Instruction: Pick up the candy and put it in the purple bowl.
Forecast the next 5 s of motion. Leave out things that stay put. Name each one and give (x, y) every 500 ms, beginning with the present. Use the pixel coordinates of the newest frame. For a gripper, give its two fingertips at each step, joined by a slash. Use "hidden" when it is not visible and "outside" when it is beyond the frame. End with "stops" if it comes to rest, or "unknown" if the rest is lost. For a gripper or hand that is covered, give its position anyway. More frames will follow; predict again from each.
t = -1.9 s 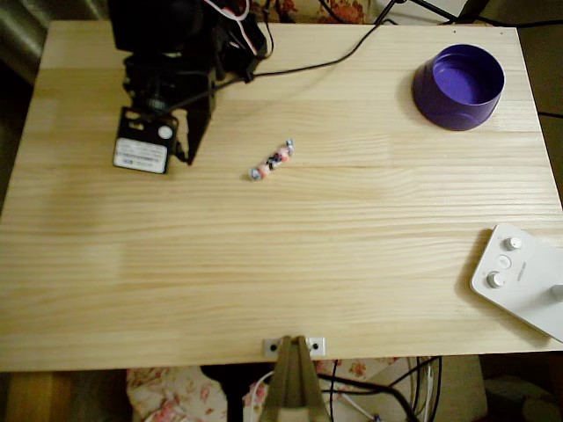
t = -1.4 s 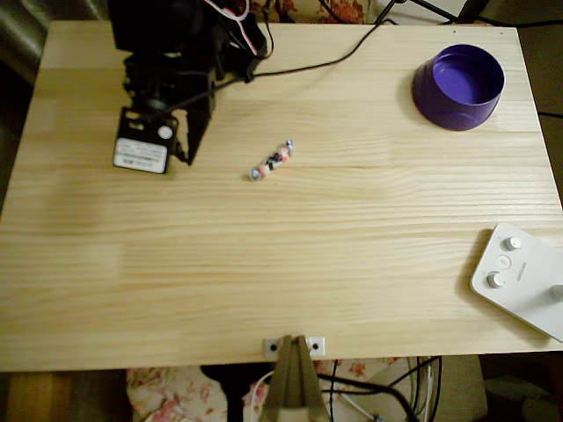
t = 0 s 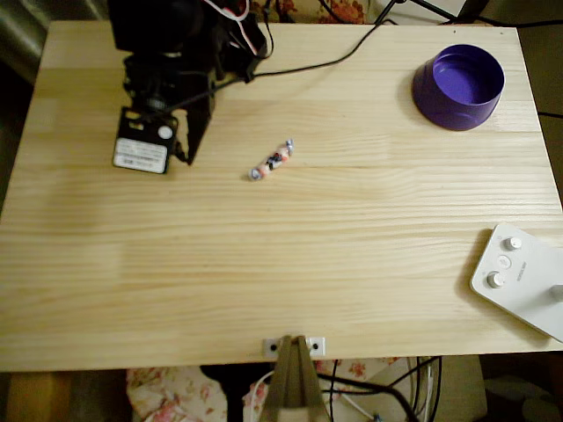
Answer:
gripper: (189, 163)/(189, 163) (189, 163)/(189, 163) (189, 163)/(189, 163) (189, 163)/(189, 163) (189, 163)/(189, 163) (189, 163)/(189, 163) (189, 163)/(189, 163) (187, 163)/(187, 163) (185, 163)/(185, 163) (185, 162)/(185, 162) (196, 139)/(196, 139)

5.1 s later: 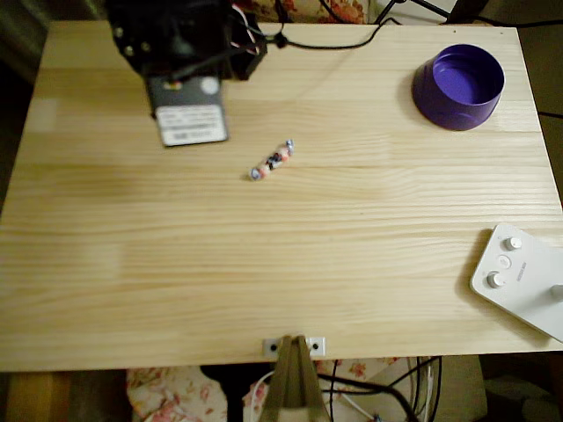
gripper: (203, 136)/(203, 136) (244, 126)/(244, 126) (266, 122)/(266, 122) (289, 122)/(289, 122) (285, 121)/(289, 125) (273, 132)/(288, 151) (270, 138)/(284, 157) (270, 147)/(284, 168) (268, 152)/(282, 172) (267, 159)/(278, 174) (265, 156)/(271, 164)

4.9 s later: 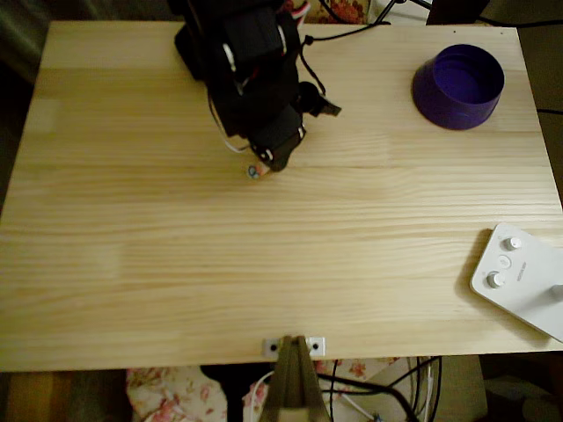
wrapped candy: (269, 159) (267, 157) (272, 151) (311, 128) (361, 90) (416, 55) (457, 49) (476, 49) (485, 50) (488, 56) (470, 83)
gripper: (266, 157)/(272, 166) (264, 157)/(269, 164) (266, 149)/(270, 156) (308, 133)/(312, 141) (352, 92)/(356, 100) (413, 51)/(418, 58) (458, 45)/(464, 52) (481, 46)/(488, 52) (496, 46)/(503, 52) (500, 44)/(506, 50) (493, 48)/(508, 61)

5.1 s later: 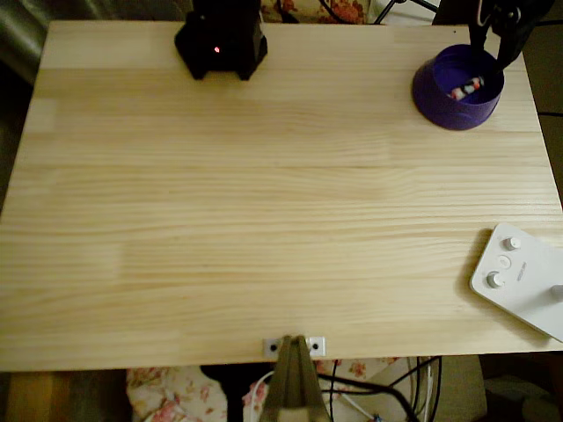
gripper: (489, 48)/(505, 63) (481, 50)/(496, 65) (480, 43)/(481, 44) (436, 90)/(436, 90) (332, 147)/(332, 147) (250, 162)/(250, 162) (207, 154)/(207, 154) (200, 154)/(200, 154) stops

